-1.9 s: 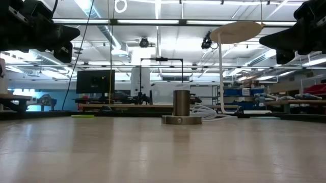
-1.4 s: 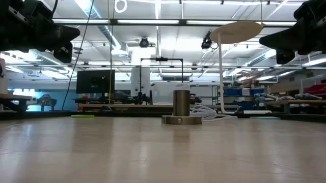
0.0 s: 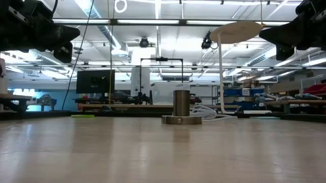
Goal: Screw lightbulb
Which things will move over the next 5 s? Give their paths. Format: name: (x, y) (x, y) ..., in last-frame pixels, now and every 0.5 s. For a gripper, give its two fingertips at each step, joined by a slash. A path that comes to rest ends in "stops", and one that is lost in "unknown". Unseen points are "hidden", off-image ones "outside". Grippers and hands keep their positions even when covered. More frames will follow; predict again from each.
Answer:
robot's right gripper: (258, 35)/(258, 35) (260, 19)/(259, 20) outside/(257, 2) (255, 8)/(253, 12) (295, 63)/(285, 67) outside outside/(325, 114) outside (323, 116)/(306, 113) outside/(324, 115) outside/(325, 120)

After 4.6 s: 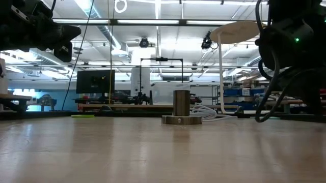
white lightbulb: hidden hidden (324, 112) (324, 112) (324, 112) (324, 111) (323, 111) (319, 112) (311, 112) (303, 112) (309, 112)
robot's right gripper: outside/(322, 117) outside/(325, 120) outside outside/(319, 108) outside outside outside (310, 101)/(310, 101) (273, 85)/(273, 84) (316, 83)/(312, 81) outside

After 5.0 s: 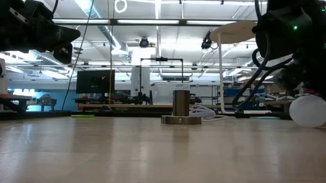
white lightbulb: (309, 112) (296, 111) (247, 87) (176, 48) (183, 57) (185, 64) (182, 70) (184, 73) (180, 74) (176, 75) (175, 75)
robot's left gripper: (79, 34)/(78, 34) (79, 30)/(78, 30) (79, 19)/(78, 19) (92, 20)/(90, 17) (102, 21)/(100, 19) (104, 24)/(102, 22) (104, 24)/(103, 22) (104, 25)/(103, 22) (104, 25)/(103, 23) stops
robot's right gripper: outside outside (251, 101)/(249, 100) (174, 66)/(179, 67) (177, 74)/(181, 77) (176, 78)/(181, 81) (173, 87)/(178, 89) (173, 87)/(179, 90) (171, 88)/(178, 92) stops

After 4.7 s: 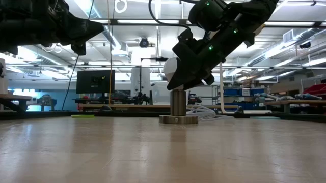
metal lamp socket base: (178, 109) (180, 109) (181, 109) (181, 109) (182, 109) stops
robot's left gripper: (104, 28)/(103, 25) (104, 27)/(103, 25) (104, 28)/(103, 26) (104, 29)/(103, 27) (104, 31)/(103, 29) (104, 31)/(103, 29) (104, 31)/(103, 29) (120, 39)/(120, 39) (150, 62)/(150, 62) (175, 88)/(175, 88) (178, 84)/(178, 84)
robot's right gripper: (169, 91)/(176, 93) (172, 91)/(179, 93) (172, 91)/(179, 93) (172, 91)/(180, 92) (172, 91)/(180, 92) (179, 85)/(187, 86) (184, 62)/(190, 66) (199, 44)/(200, 46) (197, 55)/(197, 55) (188, 69)/(188, 69) (182, 63)/(182, 63)

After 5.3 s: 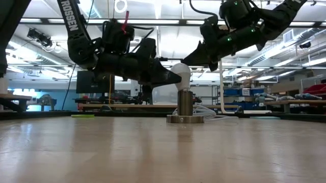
white lightbulb: (181, 78) (181, 78) (182, 78) (184, 77) (185, 77) (185, 77) (185, 77) (185, 75) (187, 74) (190, 73) (193, 74)
robot's left gripper: (181, 79)/(181, 79) (181, 82)/(181, 82) (181, 82)/(181, 82) (181, 83)/(181, 83) (181, 84)/(181, 84) (167, 83)/(167, 83) (173, 75)/(173, 75) (175, 70)/(175, 70) (177, 66)/(177, 66) stops
robot's right gripper: (181, 62)/(181, 62) (178, 59)/(179, 59) (180, 63)/(180, 63) (184, 59)/(184, 59) (188, 57)/(188, 57) (199, 71)/(199, 71) (191, 71)/(191, 71) (190, 69)/(190, 69) (190, 68)/(190, 69) (190, 67)/(190, 67) (195, 54)/(195, 54)

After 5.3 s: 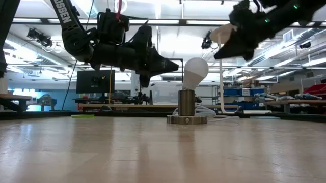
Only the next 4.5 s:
white lightbulb: (194, 74) (190, 73) (187, 72) (187, 72) (187, 72) (187, 73) (188, 74) stops
robot's left gripper: (178, 67)/(178, 67) (178, 70)/(178, 70) (177, 73)/(177, 73) (175, 73)/(175, 73) (176, 70)/(176, 70) (177, 70)/(177, 70) (176, 71)/(176, 71) (177, 71)/(177, 71) (171, 78)/(171, 78) (168, 74)/(168, 73)
robot's right gripper: (214, 58)/(215, 59) (207, 74)/(207, 74) (202, 69)/(203, 69) (206, 74)/(206, 74) (200, 70)/(200, 70) (199, 69)/(199, 69) (201, 74)/(201, 74) (199, 68)/(199, 68) (201, 51)/(202, 57) (195, 42)/(196, 50)

